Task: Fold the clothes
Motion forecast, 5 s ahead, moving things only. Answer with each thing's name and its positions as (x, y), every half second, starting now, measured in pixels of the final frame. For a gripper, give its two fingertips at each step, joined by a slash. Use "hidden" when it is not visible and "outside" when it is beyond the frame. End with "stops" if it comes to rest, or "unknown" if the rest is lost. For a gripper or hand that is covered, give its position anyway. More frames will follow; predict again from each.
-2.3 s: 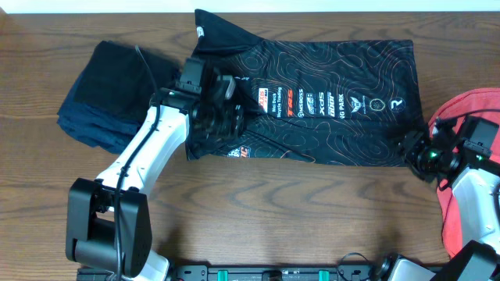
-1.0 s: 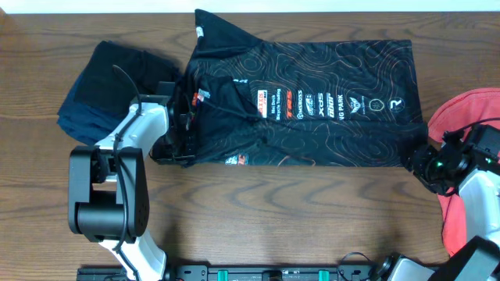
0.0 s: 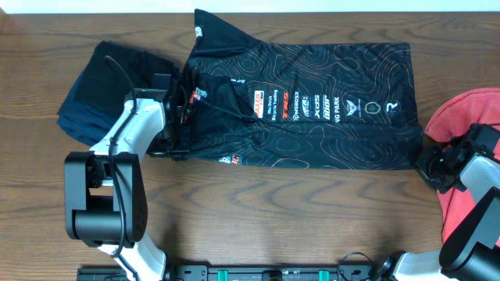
black patterned jersey with logos: (299, 104) (297, 121) (294, 137) stops
robot's left gripper: (174, 155)/(175, 155) (169, 171)/(169, 171) (160, 186)/(163, 185) (151, 188)/(172, 184) (152, 155)/(175, 149) (153, 150)/(176, 145) (153, 150)/(176, 144) (153, 147)/(176, 142) (153, 147)/(176, 142) (153, 147)/(177, 141) (159, 145)/(182, 140)
robot's right gripper: (415, 166)/(419, 170) (432, 192)/(432, 192) (442, 197)/(445, 202) (431, 184)/(440, 196) (418, 180)/(427, 193) (417, 178)/(426, 190) (416, 182)/(416, 182) (419, 173)/(427, 184) (416, 179)/(419, 183) (422, 177)/(422, 177) (421, 178)/(421, 179)

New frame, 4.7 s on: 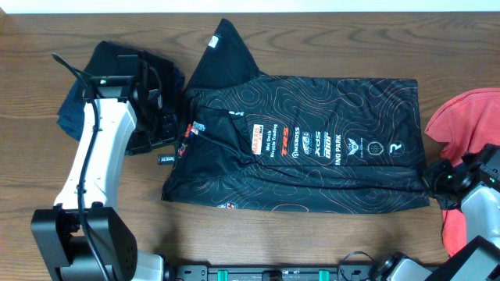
robot's left gripper: (153, 147)/(177, 141) (182, 141)/(204, 141) (214, 161)/(225, 164) (213, 155)/(223, 158) (208, 153)/(219, 156) (194, 147)/(206, 149) (192, 136)/(213, 139) (197, 123)/(217, 126) (204, 102)/(227, 106) (219, 114)/(231, 116) (229, 116)/(229, 116)
robot's right gripper: (422, 176)/(422, 176) (420, 177)/(421, 180) (413, 178)/(419, 188) (423, 174)/(423, 174) (428, 167)/(428, 167) (424, 164)/(428, 174) (408, 192)/(413, 200) (407, 204)/(411, 212) (409, 203)/(414, 211) (411, 199)/(416, 208) (411, 199)/(416, 208)

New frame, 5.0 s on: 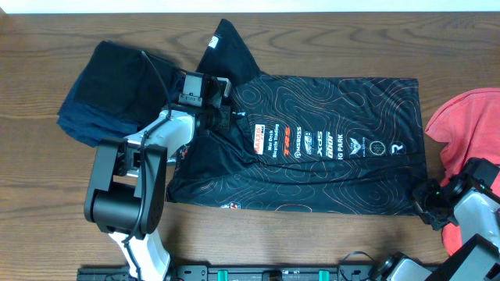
robot's left gripper: (229, 116)/(229, 116) (225, 102)/(237, 104) (228, 114)/(236, 115) (228, 117)/(234, 117) (231, 121)/(240, 123) (231, 116)/(232, 116) (242, 103)/(243, 103) (233, 107)/(257, 114) (165, 150)/(195, 149) (159, 202)/(179, 195) (161, 203)/(172, 196)

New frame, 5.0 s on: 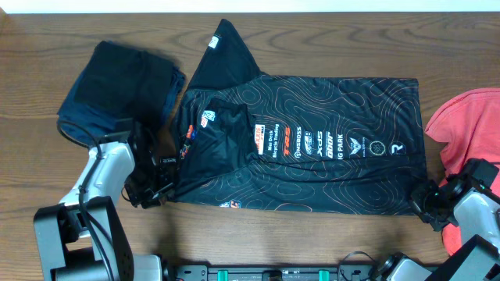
robot's left gripper: (161, 203)/(172, 196) (163, 201)/(174, 194) (167, 201)/(170, 199) (161, 190)/(161, 190) (148, 174)/(153, 173) (164, 201)/(173, 197) (172, 204)/(180, 198) (178, 198)/(179, 198) (150, 194)/(151, 194) (136, 193)/(139, 192) (174, 174)/(184, 172)

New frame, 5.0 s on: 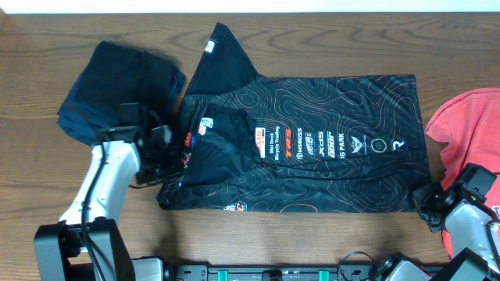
black patterned jersey with logos: (291, 140) (291, 140) (292, 142) (292, 142) (298, 143) (311, 147) stops
robot's left gripper: (174, 174)/(184, 172) (191, 169)/(195, 169) (171, 88)/(189, 89) (193, 88)/(209, 89) (196, 109)/(212, 110) (195, 107)/(214, 109) (199, 74)/(217, 77) (223, 63)/(241, 69) (230, 63)/(241, 67) (234, 69)/(234, 69) (228, 93)/(229, 93)
robot's right gripper: (418, 205)/(418, 205) (411, 203)/(414, 208) (446, 162)/(454, 172) (439, 113)/(445, 119) (405, 143)/(405, 143) (431, 154)/(432, 156) (418, 101)/(424, 106) (379, 109)/(385, 113) (377, 116)/(382, 120) stops

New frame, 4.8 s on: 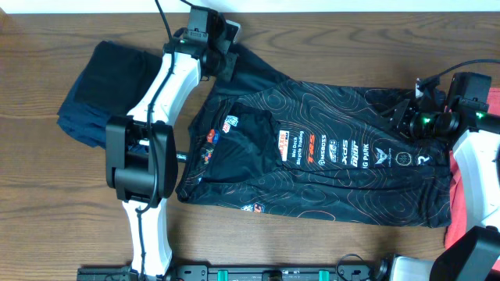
robot's left gripper: (230, 66)/(230, 66) (226, 105)/(240, 109) (233, 64)/(252, 71) (228, 66)/(245, 74) (235, 70)/(239, 72) (240, 64)/(241, 64) (247, 54)/(248, 54) (252, 51)/(252, 52) (253, 54)/(254, 54) stops
robot's right gripper: (377, 117)/(382, 121) (378, 117)/(383, 121) (377, 120)/(383, 124) (376, 123)/(382, 127) (376, 124)/(381, 128) (378, 125)/(385, 130) (406, 104)/(417, 111) (424, 100)/(435, 108) (432, 93)/(442, 101) (432, 93)/(442, 102) (428, 97)/(428, 97)

